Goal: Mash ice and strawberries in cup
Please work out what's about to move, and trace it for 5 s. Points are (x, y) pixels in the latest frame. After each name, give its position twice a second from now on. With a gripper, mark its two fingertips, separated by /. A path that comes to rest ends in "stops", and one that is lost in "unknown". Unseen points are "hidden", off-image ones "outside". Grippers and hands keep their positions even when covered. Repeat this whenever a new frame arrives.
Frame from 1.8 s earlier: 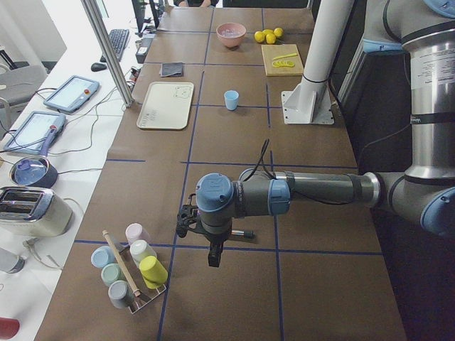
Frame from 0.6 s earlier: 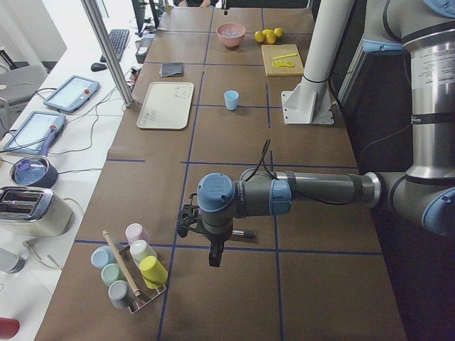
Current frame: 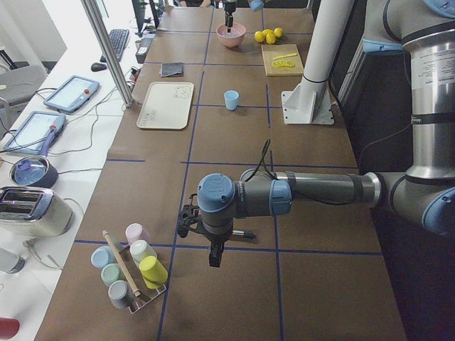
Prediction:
clear ice cube: (233, 36) (233, 36) (233, 35) (232, 34) (231, 32) (229, 34) (226, 48) (228, 69) (232, 84) hidden hidden
robot's right gripper: (229, 33)/(227, 27) (233, 36)/(231, 31) (234, 38)/(232, 33) (234, 39)/(233, 34) (233, 37)/(232, 36) (228, 31)/(227, 30) (222, 42)/(222, 40) (228, 72)/(227, 70) (232, 90)/(232, 87) (233, 95)/(233, 91) (232, 95)/(232, 86)

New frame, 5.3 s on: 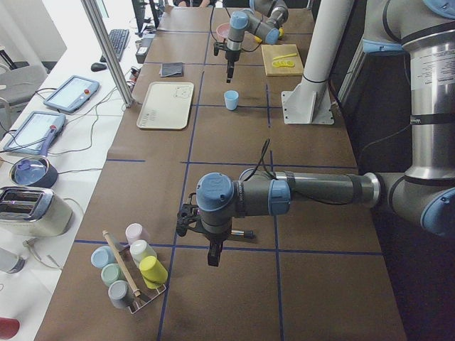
clear ice cube: hidden hidden (236, 33) (236, 33) (236, 33) (236, 33) (235, 33) (231, 32) (224, 31) (217, 30) (222, 54)
robot's right gripper: (228, 82)/(228, 73) (226, 52)/(224, 44) (228, 33)/(224, 25) (233, 32)/(229, 25) (236, 32)/(233, 26) (236, 33)/(233, 27) (236, 33)/(234, 31) (235, 33)/(234, 31) (229, 26)/(228, 24) (217, 32)/(217, 30) (223, 59)/(223, 57)

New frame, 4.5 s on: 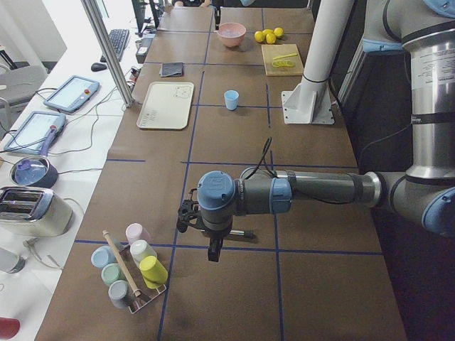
clear ice cube: (217, 30) (222, 54) (227, 78) hidden hidden hidden hidden hidden hidden hidden hidden
robot's right gripper: (217, 31)/(217, 30) (223, 59)/(223, 57) (228, 80)/(229, 78) (231, 91)/(232, 89) (233, 95)/(234, 89) (228, 90)/(230, 81) (221, 64)/(221, 55) (224, 36)/(221, 28) (229, 31)/(226, 25) (228, 34)/(225, 27) (229, 37)/(226, 31)

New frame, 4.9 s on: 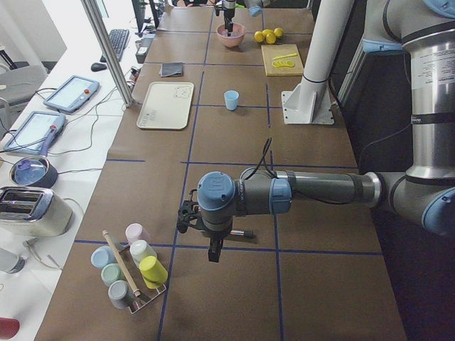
clear ice cube: (229, 36) (229, 35) (228, 35) (227, 35) (221, 38) (214, 42) (216, 59) (223, 76) (229, 88) hidden hidden
robot's right gripper: (229, 37)/(226, 30) (230, 37)/(227, 31) (230, 37)/(227, 31) (228, 35)/(227, 32) (225, 32)/(224, 30) (215, 38)/(214, 37) (216, 63)/(215, 60) (225, 81)/(225, 78) (231, 91)/(231, 88) (233, 94)/(233, 87) (232, 93)/(231, 83)

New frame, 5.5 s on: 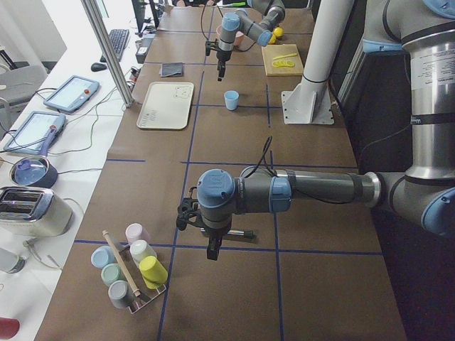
robot's left gripper: (215, 254)/(221, 227) (216, 254)/(221, 227) (216, 254)/(221, 227) (215, 252)/(220, 225) (204, 245)/(212, 219) (192, 232)/(201, 207) (198, 213)/(208, 191) (210, 199)/(216, 179) (220, 191)/(224, 174) (226, 186)/(229, 170) (227, 184)/(230, 168)
robot's right gripper: (219, 80)/(218, 71) (212, 49)/(209, 41) (220, 19)/(216, 12) (233, 3)/outside (238, 1)/outside stops

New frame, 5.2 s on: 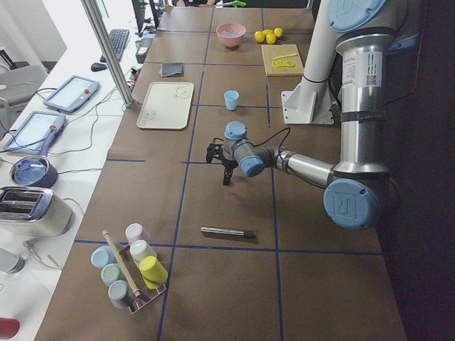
red strawberry: (227, 183) (227, 183) (227, 183) (227, 183) (227, 180) (226, 176) (228, 146) (229, 114) (230, 95) hidden hidden
robot's left gripper: (226, 185)/(230, 169) (226, 187)/(229, 172) (226, 189)/(229, 173) (226, 189)/(229, 174) (227, 185)/(228, 179) (226, 179)/(227, 173) (222, 147)/(222, 142) (227, 110)/(226, 105) (232, 94)/(230, 90) stops

